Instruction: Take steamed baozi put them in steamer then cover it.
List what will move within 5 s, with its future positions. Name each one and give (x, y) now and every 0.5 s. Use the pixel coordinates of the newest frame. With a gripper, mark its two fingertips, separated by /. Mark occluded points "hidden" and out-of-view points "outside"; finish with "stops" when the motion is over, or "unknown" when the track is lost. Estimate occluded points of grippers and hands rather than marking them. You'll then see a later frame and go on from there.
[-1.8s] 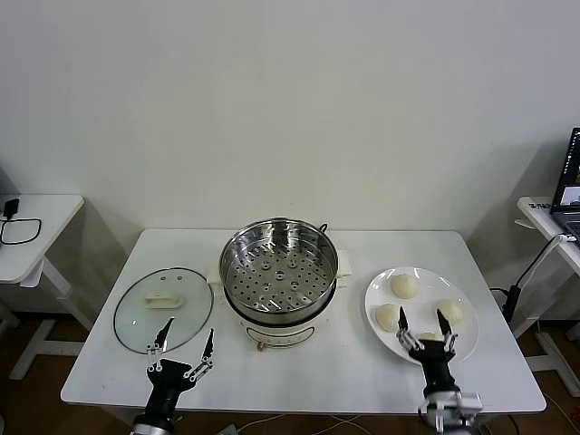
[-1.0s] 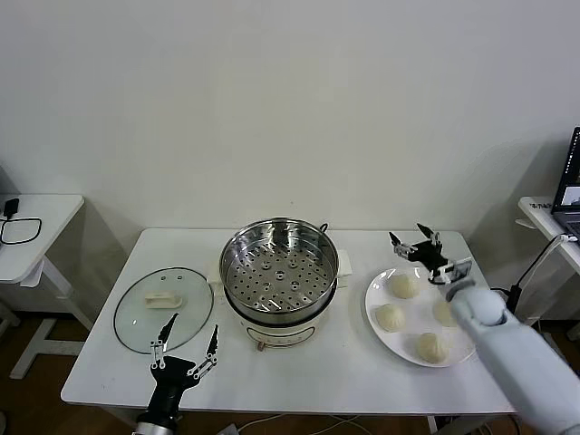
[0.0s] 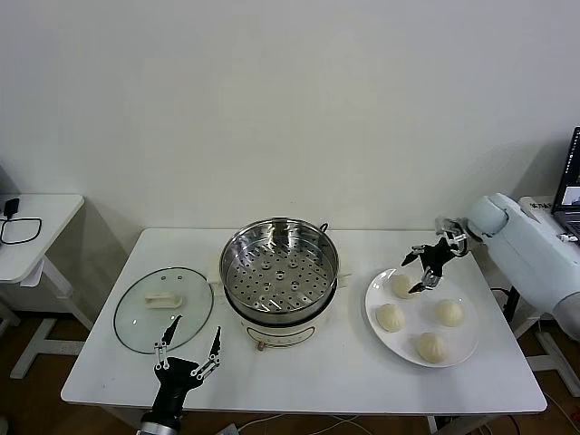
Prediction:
white steamed baozi: (405, 285) (405, 285) (404, 285) (399, 270) (367, 230) (311, 230) (284, 240) (279, 247) stops
robot's right gripper: (409, 267)/(415, 295) (409, 271)/(416, 297) (406, 277)/(413, 300) (407, 271)/(414, 291) (360, 221)/(378, 240) (299, 224)/(325, 234) (276, 238)/(301, 244) (270, 248)/(298, 254) (272, 242)/(304, 248) (318, 214)/(345, 237) (382, 253)/(398, 281)

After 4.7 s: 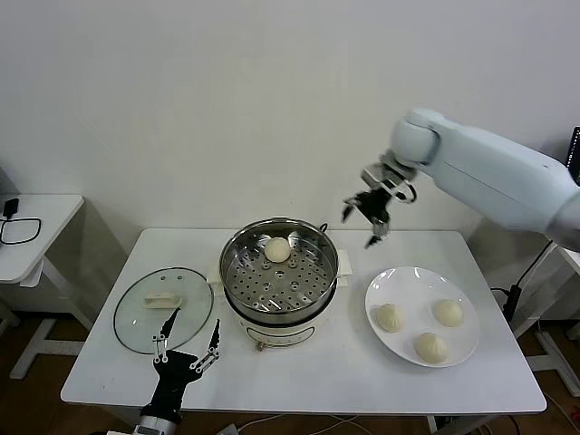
white steamed baozi: (390, 317) (390, 317) (390, 317) (390, 317) (391, 313) (378, 263) (324, 244) (275, 257) (256, 270) (251, 275) (250, 275)
robot's right gripper: (351, 223)/(373, 250) (389, 271)/(403, 300) (390, 295)/(402, 324) (389, 304)/(400, 333) (392, 306)/(401, 329) (386, 257)/(396, 280) (326, 230)/(338, 253) (277, 248)/(288, 270) (255, 261)/(265, 282) (250, 264)/(261, 289) (265, 249)/(279, 279)

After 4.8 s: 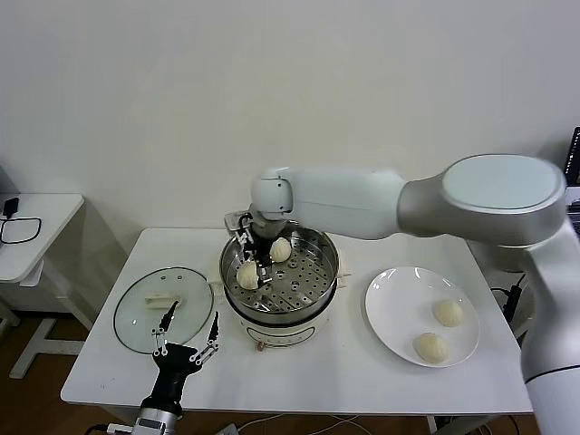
white steamed baozi: (431, 347) (431, 347) (431, 347) (431, 347) (431, 347) (417, 325) (392, 287) (367, 250) (306, 254) (291, 285) (286, 292)
robot's right gripper: (253, 259)/(265, 288) (316, 238)/(333, 268) (408, 275)/(428, 305) (429, 314)/(450, 344) (427, 330)/(448, 359) (427, 335)/(445, 360) (425, 322)/(441, 343) (369, 246)/(391, 263) (303, 247)/(330, 254) (283, 283)/(309, 281) (277, 296)/(306, 292)

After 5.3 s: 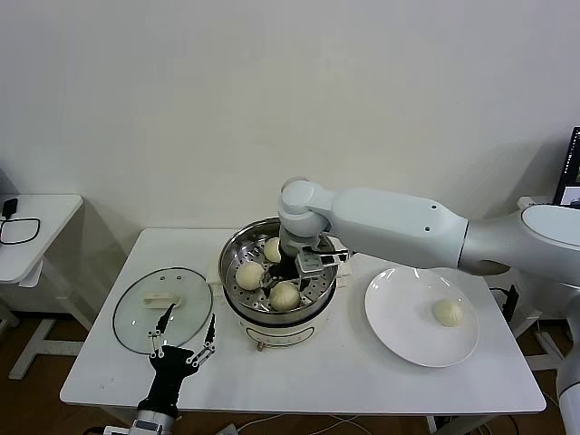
white steamed baozi: (448, 313) (448, 313) (448, 313) (448, 313) (448, 313) (448, 313) (449, 306) (406, 265) (337, 237) (309, 252) (305, 263)
robot's right gripper: (273, 296)/(307, 291) (291, 251)/(327, 258) (397, 221)/(417, 248) (442, 266)/(455, 294) (446, 294)/(458, 322) (446, 299)/(457, 327) (447, 300)/(456, 322) (417, 253)/(427, 275) (347, 227)/(359, 249) (309, 242)/(321, 263) (305, 255)/(316, 275)

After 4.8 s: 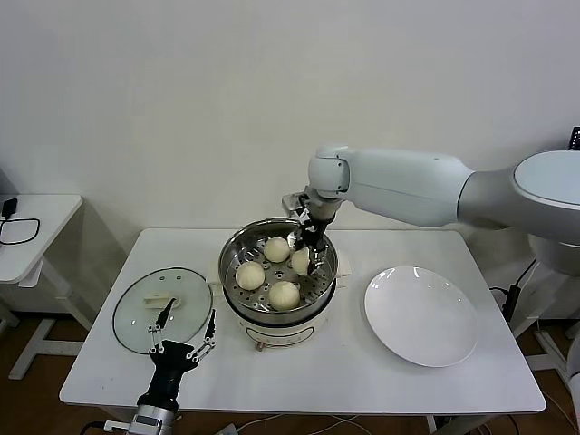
robot's left gripper: (172, 301)/(214, 312) (169, 301)/(211, 311) (166, 300)/(209, 310) (157, 291)/(200, 302) (146, 279)/(189, 291) (144, 275)/(182, 290) (149, 290)/(169, 309) (153, 293)/(163, 312) (154, 285)/(162, 305) (155, 277)/(163, 296) (158, 276)/(164, 293)
robot's right gripper: (305, 251)/(317, 272) (305, 257)/(316, 278) (303, 253)/(318, 280) (276, 219)/(285, 252) (305, 142)/(283, 173) (387, 179)/(353, 190) (427, 235)/(392, 237) (429, 264)/(394, 264) (428, 276)/(394, 275) (425, 280)/(391, 280) (426, 280)/(391, 280)

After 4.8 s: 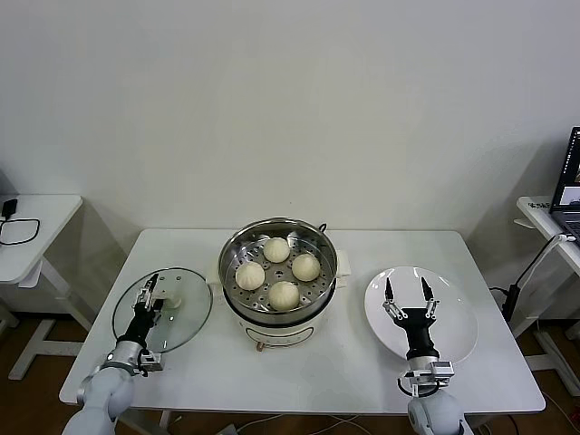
glass lid with white handle: (163, 310) (160, 310) (146, 297) (148, 249) (223, 241) (268, 254) (276, 260) (278, 264) stops
robot's left gripper: (157, 274)/(164, 294) (159, 280)/(163, 290) (153, 280)/(155, 283) (128, 233)/(130, 236) (190, 201)/(193, 205) (259, 214)/(260, 217) (276, 221)/(277, 225) (279, 227)/(279, 231) (279, 232)/(280, 235) (278, 230)/(278, 240) (271, 229)/(276, 255)

